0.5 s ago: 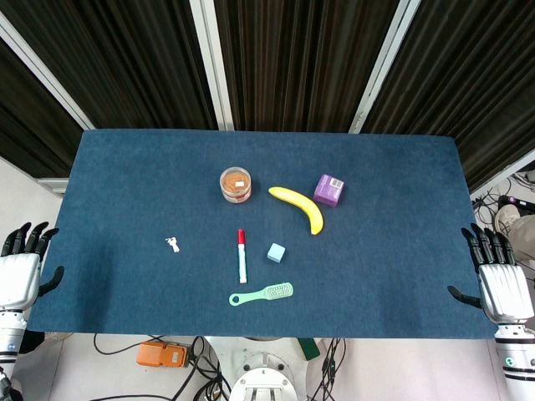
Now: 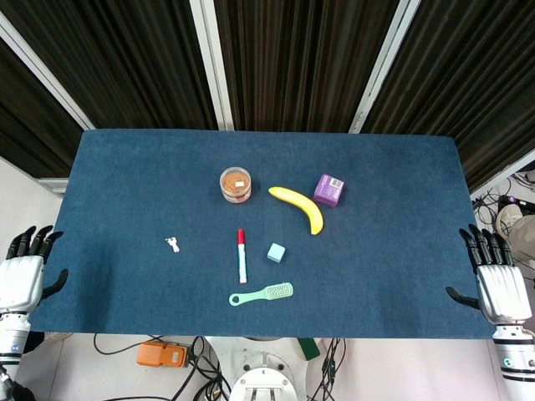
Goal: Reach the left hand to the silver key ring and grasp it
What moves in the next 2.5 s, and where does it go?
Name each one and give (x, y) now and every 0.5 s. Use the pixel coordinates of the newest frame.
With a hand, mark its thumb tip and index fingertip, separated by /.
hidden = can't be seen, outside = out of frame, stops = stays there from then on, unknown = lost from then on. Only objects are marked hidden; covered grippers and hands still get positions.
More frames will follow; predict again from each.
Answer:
left robot hand: (65, 271)/(62, 233) (132, 263)/(135, 236) (168, 246)/(171, 227) (167, 244)/(169, 232) (168, 242)/(169, 237) (169, 241)/(170, 237)

